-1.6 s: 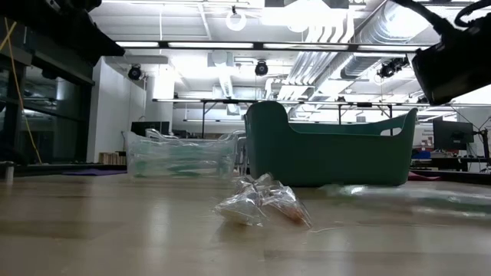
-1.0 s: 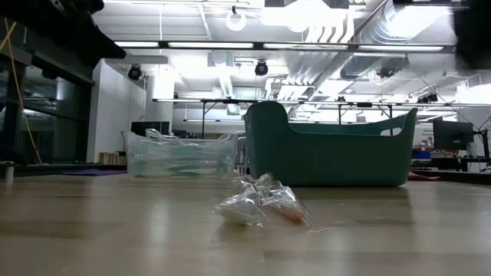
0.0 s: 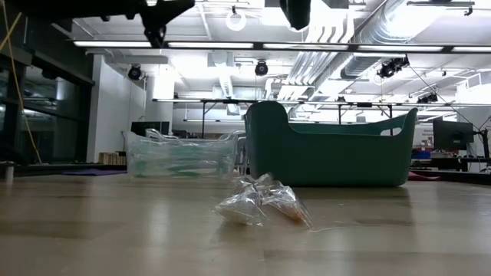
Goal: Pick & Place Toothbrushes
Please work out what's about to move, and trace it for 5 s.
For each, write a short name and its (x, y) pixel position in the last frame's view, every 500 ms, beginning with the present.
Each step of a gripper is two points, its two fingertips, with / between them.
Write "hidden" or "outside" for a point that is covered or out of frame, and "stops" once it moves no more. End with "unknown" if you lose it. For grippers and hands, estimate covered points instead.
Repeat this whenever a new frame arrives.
wrapped green toothbrush: hidden hidden hidden (235, 7) (215, 32) (195, 57) (187, 75) (164, 85) (181, 111) (183, 129) (184, 144)
robot's left gripper: (193, 1)/outside outside outside outside outside (210, 32)/(210, 28) (204, 53)/(205, 50) (190, 77)/(190, 75) (206, 107)/(207, 105) (204, 129)/(205, 128) (203, 128)/(205, 125)
robot's right gripper: outside outside outside (232, 1)/(232, 2) outside outside outside/(278, 5) outside/(276, 17) outside/(279, 26) outside/(281, 28) outside/(282, 29)

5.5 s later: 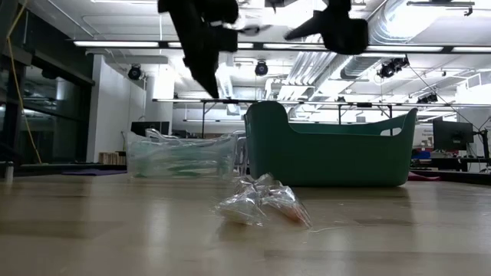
robot's left gripper: (215, 101)/(215, 101) (210, 36)/(210, 36) outside outside outside outside outside outside outside (191, 2)/(191, 2) (217, 83)/(221, 78)
robot's right gripper: (278, 5)/(288, 36) (297, 20)/(313, 50) outside/(333, 31) outside outside outside/(380, 25) (390, 25)/(382, 51) (396, 58)/(390, 71) (395, 67)/(391, 70) stops

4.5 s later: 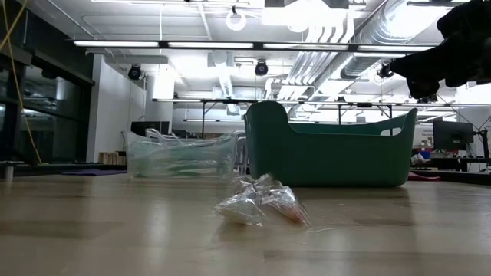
wrapped orange toothbrush: (242, 204) (242, 204) (242, 204) (240, 204) (234, 204) (235, 204) (233, 204) (221, 203) (173, 199) (140, 182) (107, 164)
robot's left gripper: (191, 2)/(191, 2) (217, 83)/(221, 78) (230, 135)/(245, 128) (231, 160)/(256, 153) (231, 181)/(258, 177) (214, 181)/(239, 181) (214, 181)/(239, 181) (219, 181)/(229, 181) (213, 182)/(213, 182) (199, 144)/(199, 144) (187, 138)/(187, 138)

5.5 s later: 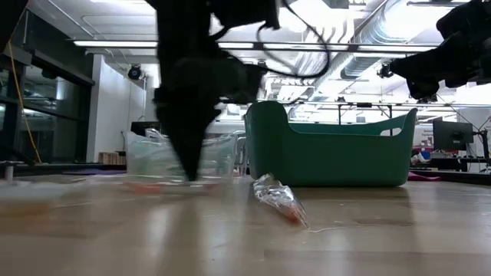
wrapped orange toothbrush: (107, 191) (110, 192) (110, 192) (111, 196) (113, 196) (119, 192) (127, 133) (146, 84) (185, 99) (190, 113) (195, 127)
robot's left gripper: (196, 176)/(196, 176) (195, 188)/(197, 188) (189, 184)/(199, 188) (192, 165)/(206, 163) (188, 191)/(204, 192) (191, 192)/(192, 192) (186, 128)/(186, 128) (179, 81)/(179, 81) (205, 95)/(205, 95) (211, 109)/(211, 109) (209, 126)/(208, 127)

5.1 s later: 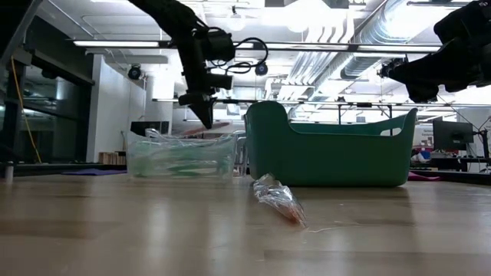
wrapped orange toothbrush: (196, 130) (195, 140) stops
wrapped orange toothbrush: (282, 202) (282, 202) (282, 202) (282, 202) (282, 202) (282, 202) (282, 202) (262, 197) (231, 189) (212, 124) (208, 90)
robot's left gripper: (209, 126)/(208, 127) (210, 125)/(207, 128) (214, 107)/(208, 109) (233, 83)/(215, 85) (272, 87)/(242, 96) (291, 159)/(253, 173) (294, 172)/(256, 187) (274, 194)/(245, 202) (226, 204)/(221, 205) (209, 115)/(208, 114) (210, 91)/(210, 91)

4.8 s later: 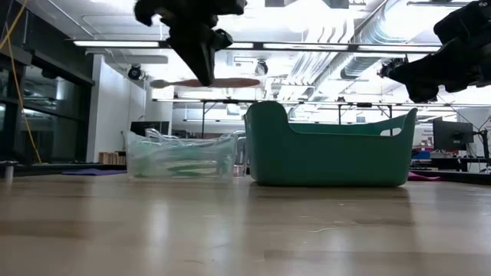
wrapped orange toothbrush: (206, 83) (211, 100) (204, 131) (202, 138) stops
robot's left gripper: (208, 88)/(207, 87) (212, 101)/(212, 101) (205, 129)/(205, 129) (204, 137)/(203, 138) (215, 119)/(211, 121) (231, 71)/(226, 73) (186, 69)/(179, 67) (140, 61)/(127, 59) (127, 64)/(114, 63) (120, 66)/(106, 66) (120, 66)/(106, 67)

